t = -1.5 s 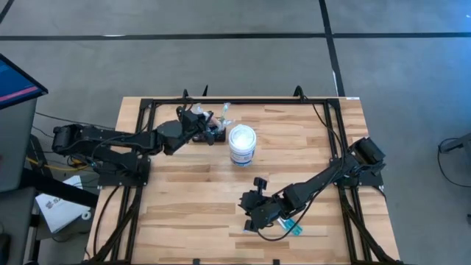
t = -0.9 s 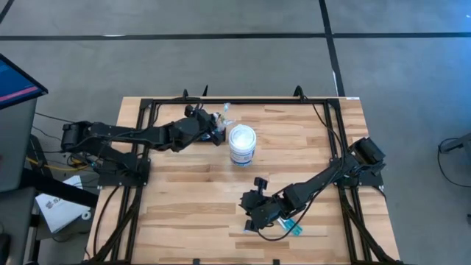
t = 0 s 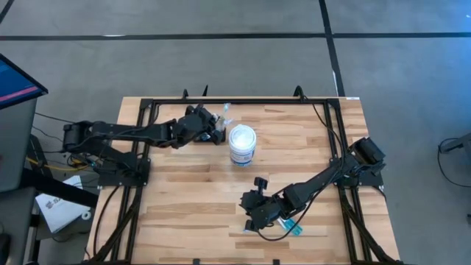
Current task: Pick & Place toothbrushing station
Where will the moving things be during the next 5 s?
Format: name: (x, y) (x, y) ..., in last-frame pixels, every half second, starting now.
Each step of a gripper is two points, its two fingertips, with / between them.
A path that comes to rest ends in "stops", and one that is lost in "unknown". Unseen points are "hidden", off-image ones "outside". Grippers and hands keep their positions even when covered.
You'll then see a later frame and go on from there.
robot's left gripper: (218, 116)/(218, 116) (220, 119)/(220, 119) (220, 121)/(221, 122) (220, 119)/(223, 122) (218, 115)/(223, 120) (222, 124)/(226, 129) (225, 154)/(227, 161) (225, 165)/(226, 173) (228, 168)/(229, 175) stops
robot's right gripper: (240, 204)/(241, 200) (240, 204)/(241, 199) (240, 204)/(241, 199) (240, 204)/(241, 199) (240, 204)/(241, 199) (241, 205)/(242, 201) (250, 214)/(251, 209) (266, 224)/(267, 219) (273, 227)/(273, 222) (276, 228)/(278, 224) (278, 228)/(279, 224)

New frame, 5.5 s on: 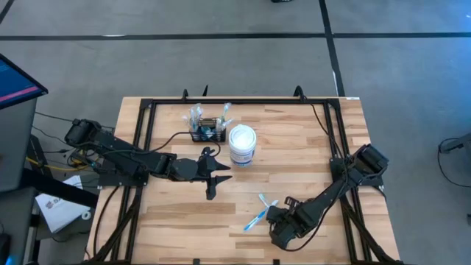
green wrapped toothbrush: (273, 212) (273, 212) (273, 212) (273, 212) (273, 211) (267, 207) (260, 195) (256, 185) (256, 182) (256, 180) (253, 176)
blue wrapped toothbrush: (261, 216) (261, 216) (261, 216) (261, 216) (261, 216) (256, 215) (245, 216) (238, 218) stops
robot's left gripper: (230, 169)/(231, 176) (230, 169)/(231, 176) (230, 169)/(231, 176) (230, 169)/(231, 176) (230, 169)/(231, 176) (230, 169)/(231, 176) (230, 169)/(231, 176) (231, 169)/(232, 176) (236, 169)/(236, 177) (236, 170)/(235, 179) (242, 165)/(241, 174)
robot's right gripper: (276, 225)/(278, 221) (276, 222)/(278, 218) (280, 223)/(282, 219) (281, 223)/(283, 220) (282, 221)/(282, 220) (279, 216)/(279, 216) (273, 204)/(273, 204) (269, 193)/(269, 193) (269, 188)/(269, 188) (267, 186)/(267, 186) (262, 181)/(262, 181)

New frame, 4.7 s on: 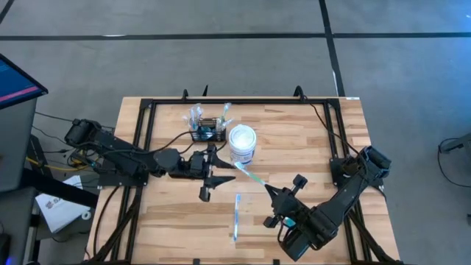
green wrapped toothbrush: (255, 178) (252, 175) (246, 172) (237, 170) (229, 168) (216, 156) (202, 139) (196, 129) (194, 123) stops
robot's left gripper: (237, 168)/(236, 177) (243, 164)/(243, 173) (242, 165)/(242, 171) (241, 167)/(241, 168) (228, 164)/(228, 165) (215, 153)/(215, 154) (201, 136)/(201, 136) (195, 125)/(195, 126) (192, 119)/(192, 119) (190, 117)/(190, 117) (189, 122)/(190, 122)

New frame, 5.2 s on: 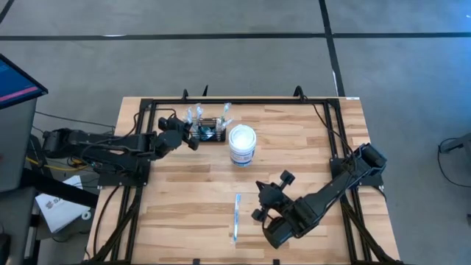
robot's left gripper: (191, 122)/(191, 122) (191, 124)/(192, 124) (190, 123)/(194, 125) (190, 122)/(196, 127) (187, 121)/(193, 126) (192, 138)/(196, 144) (197, 155)/(199, 163) (203, 164)/(205, 171) stops
robot's right gripper: (257, 181)/(257, 181) (257, 181)/(257, 181) (257, 181)/(257, 181) (257, 181)/(257, 181) (257, 181)/(257, 181) (250, 196)/(250, 196) (239, 211)/(239, 211) (239, 209)/(241, 204) (237, 210)/(242, 202) (234, 209)/(239, 203) (231, 211)/(234, 206)

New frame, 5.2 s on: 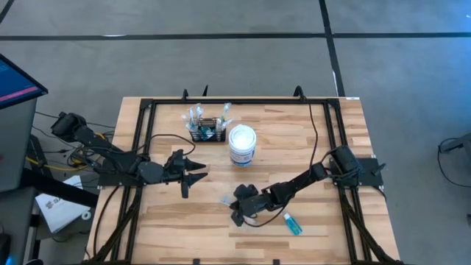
blue wrapped toothbrush: (240, 211) (240, 203) (240, 195) (234, 189) (226, 183) (223, 180) (222, 179) (220, 177) stops
robot's left gripper: (206, 166)/(207, 173) (206, 166)/(207, 173) (206, 166)/(207, 173) (206, 165)/(208, 173) (211, 168)/(211, 177) (215, 172)/(215, 181) (214, 172)/(213, 182) (215, 170)/(214, 180) (220, 167)/(219, 176) (224, 171)/(224, 177) (224, 173)/(224, 174)
robot's right gripper: (233, 209)/(234, 208) (230, 210)/(230, 210) (233, 192)/(233, 192) (231, 183)/(231, 183) (221, 177)/(221, 177) (220, 177)/(220, 177) (219, 175)/(219, 175) stops

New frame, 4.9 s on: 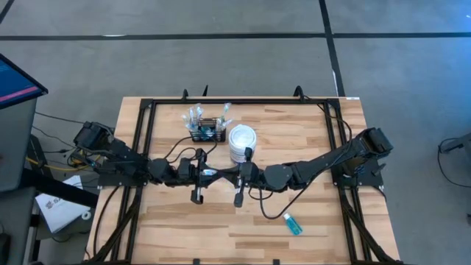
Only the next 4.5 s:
blue wrapped toothbrush: (220, 175) (219, 174) (213, 163) (211, 142) (211, 130) (212, 125) (214, 121) (216, 123) stops
robot's left gripper: (224, 173)/(224, 174) (224, 173)/(224, 174) (218, 161)/(218, 162) (214, 139)/(214, 140) (213, 128)/(214, 129) (213, 122)/(213, 122) (215, 117)/(215, 117) (217, 118)/(217, 119) (218, 119)/(218, 120) (219, 123)/(219, 123)
robot's right gripper: (217, 171)/(217, 171) (218, 172)/(218, 172) (223, 182)/(224, 175) (228, 200)/(229, 192) (231, 204)/(232, 197) (232, 204)/(232, 196) (232, 203)/(233, 195) stops

